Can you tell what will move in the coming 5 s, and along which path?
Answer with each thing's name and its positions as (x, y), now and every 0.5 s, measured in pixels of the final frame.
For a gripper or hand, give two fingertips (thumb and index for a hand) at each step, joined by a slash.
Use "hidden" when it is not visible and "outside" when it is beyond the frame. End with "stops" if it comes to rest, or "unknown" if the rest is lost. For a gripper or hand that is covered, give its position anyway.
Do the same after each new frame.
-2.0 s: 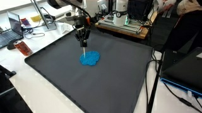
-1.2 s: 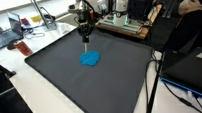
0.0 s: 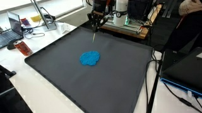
wooden skewer: (94, 37) (93, 42) (93, 46) (94, 50) (94, 52) (95, 51) (96, 49) (98, 46) (100, 44) (99, 47) (98, 49)
white VR controller: hidden hidden (193, 4) (194, 9) (194, 9) (195, 0) hidden hidden hidden hidden hidden
human hand: outside outside (190, 2)/(183, 10) (190, 6)/(182, 16) (190, 7)/(184, 14) (193, 0)/(187, 4) outside outside outside outside outside
gripper: (94, 31)/(96, 32) (93, 35)/(95, 36) (93, 41)/(95, 41) (94, 46)/(96, 47) (94, 48)/(96, 48) (95, 47)/(96, 48) (97, 42)/(99, 43) (99, 38)/(101, 38) (103, 39)/(104, 40) (102, 42)/(103, 43) (101, 45)/(103, 46)

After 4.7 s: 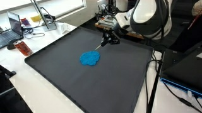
wooden skewer: (98, 47) (98, 49) (96, 49) (95, 48) (94, 47) (93, 47) (92, 48) (92, 48) (91, 47) (90, 46) (88, 45)
white VR controller: hidden hidden hidden hidden hidden hidden hidden hidden (187, 11) (173, 13) (159, 16)
human hand: outside outside outside outside outside outside outside outside (183, 7)/(177, 17) (170, 11)/(165, 17) (157, 14)/(154, 18)
gripper: (102, 43)/(103, 44) (101, 46)/(102, 47) (100, 46)/(101, 47) (98, 44)/(99, 45) (98, 42)/(99, 43) (95, 42)/(96, 43) (91, 43)/(93, 43) (92, 43)/(94, 44) (92, 42)/(93, 42) (92, 41)/(93, 41) (87, 39)/(88, 39)

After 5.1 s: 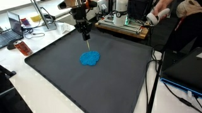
wooden skewer: (88, 45) (88, 47) (88, 48) (92, 50) (92, 46) (88, 44) (84, 41) (86, 41) (89, 40) (90, 41) (93, 41)
white VR controller: (157, 16) (150, 21) (145, 24) (144, 25) (144, 22) (154, 12) (164, 2) hidden hidden hidden hidden
human hand: (156, 14)/(152, 18) (148, 19)/(149, 24) (144, 22)/(146, 27) (143, 23)/(145, 28) (142, 20)/(145, 25) outside outside outside outside outside outside
gripper: (87, 39)/(88, 39) (86, 42)/(87, 42) (86, 44)/(87, 43) (90, 45)/(91, 45) (90, 42)/(91, 42) (86, 42)/(87, 41) (82, 37)/(83, 36) (84, 34)/(85, 34) (89, 34)/(90, 34) (90, 35)/(92, 36) (95, 38)/(97, 39)

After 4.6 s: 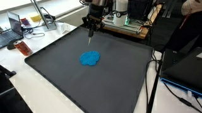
wooden skewer: (90, 41) (93, 42) (93, 42) (93, 42) (94, 44) (94, 45) (91, 46) (89, 47) (86, 48) (86, 51) (86, 53)
gripper: (90, 35)/(92, 35) (96, 38)/(98, 39) (92, 36)/(94, 36) (92, 36)/(93, 37) (95, 39)/(96, 40) (93, 39)/(94, 40) (90, 39)/(90, 40) (89, 42)/(88, 43) (87, 44)/(86, 44) (86, 47)/(85, 48) (86, 49)/(85, 50)

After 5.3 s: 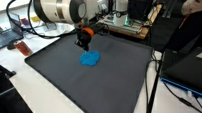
wooden skewer: (86, 53) (86, 52) (88, 50) (89, 47) (87, 45) (84, 43) (82, 43) (81, 45) (79, 45) stops
gripper: (86, 49)/(85, 50) (87, 48)/(86, 49) (89, 45)/(88, 46) (91, 43)/(89, 43) (88, 41)/(87, 41) (86, 39)/(84, 39) (84, 41)/(83, 42) (83, 43)/(82, 44) (82, 43)/(81, 44) stops

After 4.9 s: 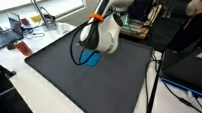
wooden skewer: (78, 44) (78, 44) (79, 45) (80, 46) (81, 46) (79, 46) (77, 46) (76, 45) (79, 46) (82, 49) (80, 48)
gripper: (81, 43)/(80, 44) (82, 42)/(81, 43) (82, 42)/(81, 43) (83, 43)/(82, 44) (83, 43)/(82, 44) (83, 43)/(82, 44) (79, 42)/(78, 42) (77, 40)/(76, 41) (79, 42)/(78, 43) (82, 44)/(81, 45) (80, 43)/(79, 44)

